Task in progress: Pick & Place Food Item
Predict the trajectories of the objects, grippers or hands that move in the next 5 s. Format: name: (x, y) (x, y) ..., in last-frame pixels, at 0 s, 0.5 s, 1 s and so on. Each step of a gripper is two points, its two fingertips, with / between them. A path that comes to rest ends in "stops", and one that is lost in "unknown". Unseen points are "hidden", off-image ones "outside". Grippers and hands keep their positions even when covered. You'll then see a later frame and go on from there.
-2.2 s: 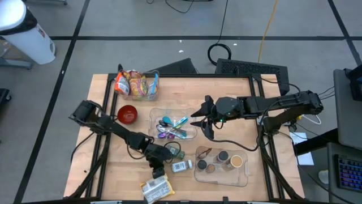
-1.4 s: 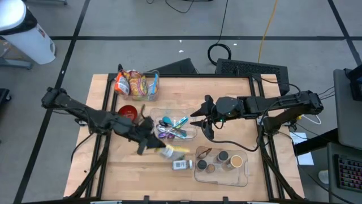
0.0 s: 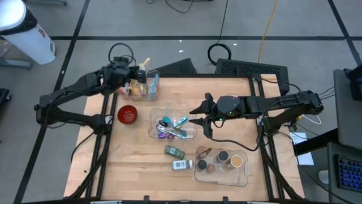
yellow snack packet: (143, 71) (149, 75) (150, 80) stops
robot's left gripper: (139, 66)/(139, 66) (146, 66)/(146, 66) (150, 75)/(150, 75) (151, 81)/(152, 81) (152, 81)/(155, 81) (150, 76)/(156, 77) (155, 88)/(157, 91) (164, 116)/(165, 121) (169, 118)/(168, 124) (153, 96)/(149, 103) (159, 121)/(157, 132)
robot's right gripper: (189, 120)/(190, 114) (189, 119)/(190, 113) (189, 118)/(190, 111) (189, 114)/(191, 108) (189, 114)/(191, 108) (189, 114)/(191, 108) (189, 114)/(191, 108) (189, 116)/(190, 110) (188, 132)/(187, 127) (187, 122)/(185, 117) (184, 119)/(184, 113)

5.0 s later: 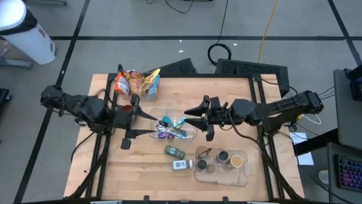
green spice jar: (174, 152) (174, 152) (174, 152) (174, 152) (174, 152) (174, 152) (174, 152) (172, 155) (174, 149) (180, 142) (184, 134)
robot's left gripper: (159, 121)/(157, 132) (156, 134)/(152, 145) (164, 144)/(159, 159) (169, 149)/(163, 162) (174, 144)/(170, 155) (173, 147)/(169, 158) (173, 145)/(169, 156) (168, 149)/(166, 157) (171, 148)/(167, 157) (174, 130)/(171, 139) (181, 135)/(178, 144)
robot's right gripper: (184, 119)/(184, 113) (185, 123)/(186, 116) (184, 120)/(186, 114) (186, 111)/(189, 105) (188, 104)/(191, 98) (188, 104)/(191, 98) (188, 104)/(191, 99) (188, 104)/(191, 99) (188, 104)/(191, 98) (188, 110)/(191, 104) (186, 117)/(188, 108)

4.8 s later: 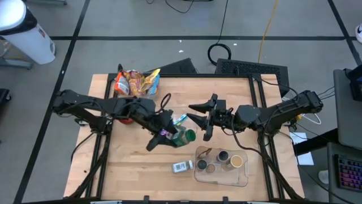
green spice jar: (183, 137) (185, 131) (186, 127) (185, 127) (185, 127) (186, 127) (189, 133) (195, 156) (204, 172) (218, 173) (227, 172)
robot's left gripper: (180, 138)/(177, 146) (182, 129)/(180, 137) (182, 126)/(180, 135) (182, 125)/(181, 134) (182, 126)/(181, 134) (182, 124)/(180, 136) (179, 115)/(176, 130) (158, 93)/(154, 108) (156, 96)/(153, 111) (162, 101)/(161, 114) (178, 95)/(179, 105)
robot's right gripper: (187, 113)/(189, 106) (183, 121)/(185, 110) (182, 126)/(185, 115) (183, 128)/(185, 118) (183, 129)/(184, 122) (184, 131)/(184, 124) (187, 132)/(187, 124) (195, 158)/(194, 150) (197, 178)/(197, 171) (211, 177)/(211, 169) (224, 172)/(222, 163)

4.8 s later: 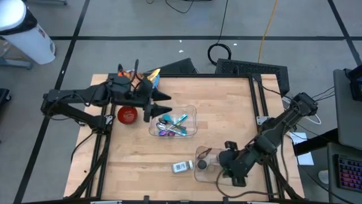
robot's left gripper: (172, 98)/(172, 109) (182, 100)/(183, 109) (181, 103)/(183, 112) (181, 103)/(183, 112) (182, 104)/(185, 114) (185, 107)/(188, 117) (186, 110)/(187, 120) (178, 138)/(180, 151) (180, 164)/(182, 179) (180, 159)/(182, 173) (179, 159)/(181, 173)
robot's right gripper: (223, 175)/(222, 166) (224, 173)/(222, 164) (223, 177)/(221, 168) (222, 179)/(219, 170) (223, 178)/(220, 170) (222, 181)/(218, 171) (223, 180)/(219, 168) (215, 154)/(213, 142) (208, 137)/(208, 126) (207, 138)/(207, 128) (206, 140)/(205, 131)

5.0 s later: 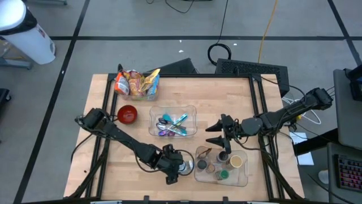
white-capped spice bottle: (182, 167) (183, 166) (184, 163) (177, 154) (180, 147) (189, 143) (191, 142) (191, 144) (195, 147) (211, 154) (228, 162)
robot's left gripper: (179, 159)/(181, 173) (177, 159)/(179, 173) (175, 162)/(178, 171) (165, 154)/(168, 161) (170, 146)/(173, 152) (182, 142)/(185, 149) (183, 142)/(186, 149) (183, 142)/(186, 150) (185, 142)/(190, 154) (189, 132)/(193, 145) (189, 126)/(193, 136)
robot's right gripper: (206, 140)/(205, 131) (206, 140)/(205, 131) (206, 140)/(205, 131) (206, 141)/(205, 132) (205, 147)/(203, 136) (196, 148)/(195, 136) (196, 144)/(195, 134) (197, 147)/(196, 139) (200, 149)/(198, 141) (218, 153)/(216, 144) (236, 164)/(231, 155)

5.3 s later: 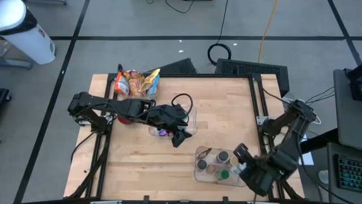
white-capped spice bottle: (239, 169) (238, 173) (237, 176) (232, 173) stops
robot's left gripper: (188, 125)/(192, 135) (188, 121)/(193, 131) (189, 121)/(193, 131) (188, 121)/(193, 131) (188, 121)/(193, 131) (189, 121)/(193, 131) (198, 117)/(200, 127) (172, 84)/(174, 97) (141, 76)/(142, 88) (127, 79)/(128, 89) (119, 82)/(120, 92)
robot's right gripper: (247, 168)/(240, 161) (250, 175)/(243, 169) (241, 176)/(234, 171) (240, 174)/(233, 170) (240, 175)/(232, 170) (239, 173)/(228, 166) (234, 162)/(228, 151) (233, 121)/(233, 117) (233, 105)/(233, 105) (232, 96)/(232, 96) (241, 91)/(241, 91)

